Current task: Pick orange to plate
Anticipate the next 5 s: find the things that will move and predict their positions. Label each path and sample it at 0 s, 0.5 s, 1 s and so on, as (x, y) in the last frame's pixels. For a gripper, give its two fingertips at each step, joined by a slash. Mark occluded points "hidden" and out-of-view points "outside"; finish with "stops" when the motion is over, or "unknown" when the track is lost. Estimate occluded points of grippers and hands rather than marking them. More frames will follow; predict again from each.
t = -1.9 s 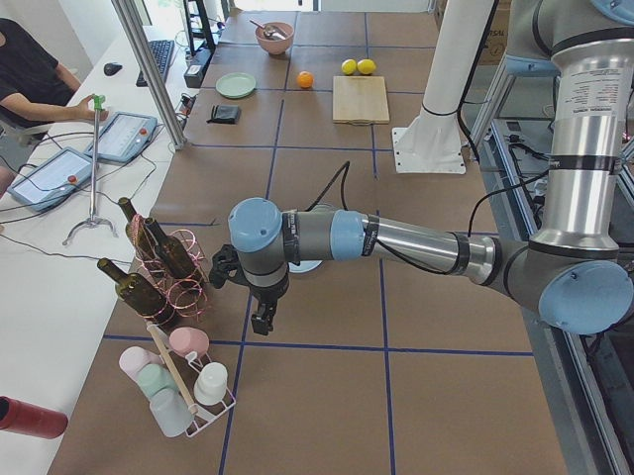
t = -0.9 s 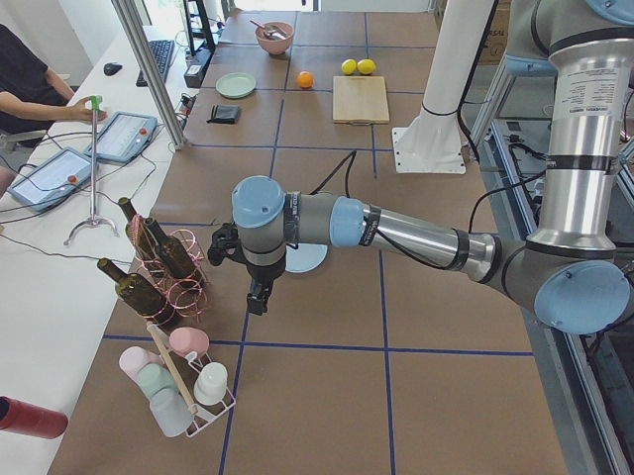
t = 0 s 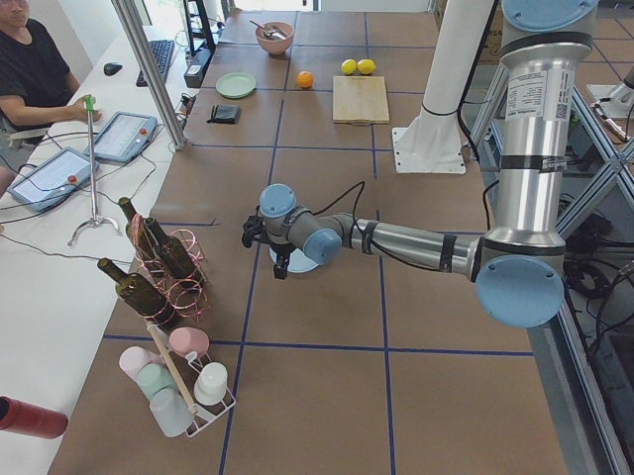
light blue plate: (295, 256) (295, 256) (295, 256) (300, 218) (306, 176) (312, 134) (314, 144) stops
robot's left gripper: (283, 275)/(290, 249) (294, 282)/(299, 257) (300, 283)/(304, 262) (300, 271)/(301, 266) (296, 219)/(296, 218) (310, 156)/(310, 155) (316, 157)/(316, 156) (316, 158)/(316, 157) (315, 161)/(314, 144) stops
robot's right gripper: (303, 3)/outside (303, 3)/outside (303, 3)/outside (303, 3)/outside (302, 2)/outside (302, 2)/outside (302, 4)/outside (300, 6)/outside (300, 20)/(296, 14) (298, 50)/(298, 44) (299, 69)/(300, 60)

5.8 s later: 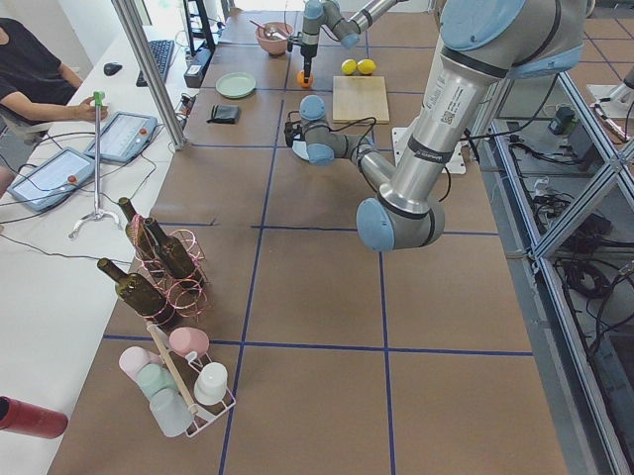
robot's left gripper: (316, 160)/(315, 141) (316, 160)/(315, 141) (315, 157)/(315, 138) (316, 143)/(316, 121) (307, 136)/(307, 113) (305, 136)/(305, 112) (305, 137)/(305, 113) (304, 137)/(305, 114) (304, 137)/(305, 114) (302, 142)/(302, 118) (284, 185)/(289, 162)
robot's right gripper: (304, 80)/(304, 71) (305, 83)/(305, 73) (302, 83)/(301, 75) (300, 102)/(301, 96) (308, 130)/(311, 124) (308, 140)/(311, 133) (309, 142)/(311, 135) (309, 143)/(312, 133) (312, 133)/(315, 124) (310, 91)/(315, 84) (295, 48)/(297, 40)

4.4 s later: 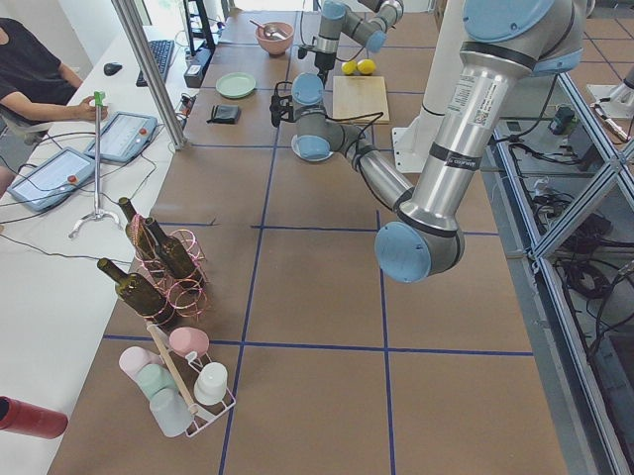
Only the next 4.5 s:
robot's left gripper: (303, 140)/(303, 116) (287, 178)/(291, 154) (256, 255)/(271, 231) (240, 305)/(260, 275) (272, 327)/(285, 292) (285, 332)/(296, 298) (277, 331)/(289, 296) (273, 330)/(285, 296) (278, 335)/(289, 300) (283, 342)/(291, 306)
robot's right gripper: (312, 96)/(316, 89) (296, 52)/(299, 45) (293, 14)/(291, 5) outside outside outside outside outside (299, 1)/outside (299, 2)/outside

